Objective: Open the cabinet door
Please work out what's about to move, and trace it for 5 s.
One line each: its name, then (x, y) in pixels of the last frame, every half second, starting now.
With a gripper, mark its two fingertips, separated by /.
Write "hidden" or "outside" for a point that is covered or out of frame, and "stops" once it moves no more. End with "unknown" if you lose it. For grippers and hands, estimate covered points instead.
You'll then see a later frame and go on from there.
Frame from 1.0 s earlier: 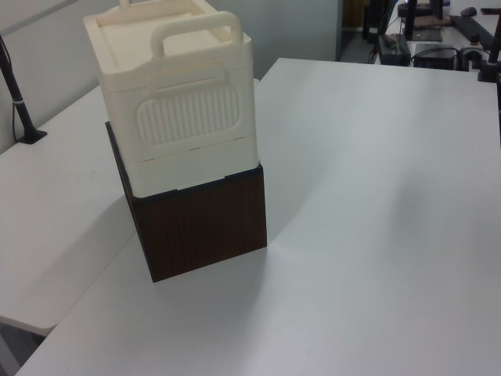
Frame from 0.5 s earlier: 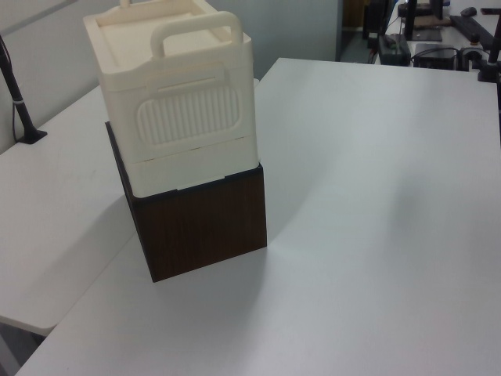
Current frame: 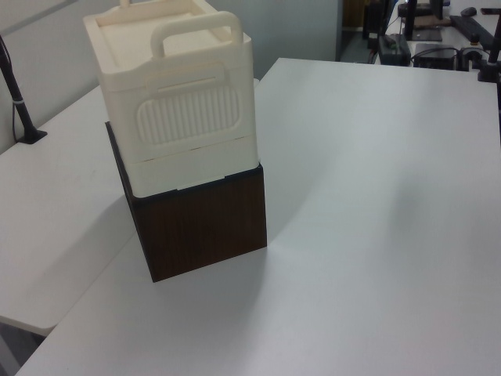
gripper: (381, 33)/(374, 46) (380, 33)/(374, 47) (374, 34)/(378, 48) (365, 40)/(373, 49) (331, 41)/(339, 45) (290, 52)/(293, 55) (279, 57)/(283, 61) (271, 63)/(277, 68) (258, 68)/(263, 73) (254, 71)/(259, 77) (248, 78)/(252, 83)

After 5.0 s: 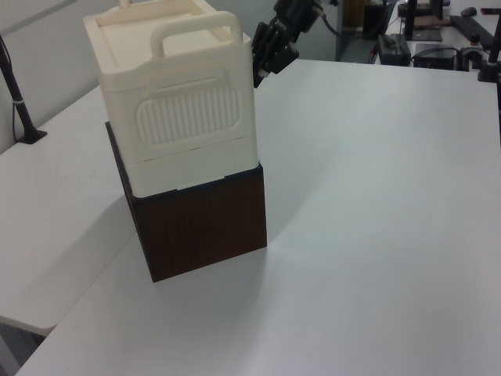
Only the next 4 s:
cream plastic cabinet door: hidden hidden (240, 76) (255, 70) (268, 60) (265, 50) (259, 45) stops
gripper: (248, 78)/(252, 83) (249, 80)/(251, 83) (262, 77)/(265, 80) (294, 65)/(296, 67) (320, 36)/(325, 43) (343, 5)/(341, 15) outside outside (399, 11)/(389, 20)

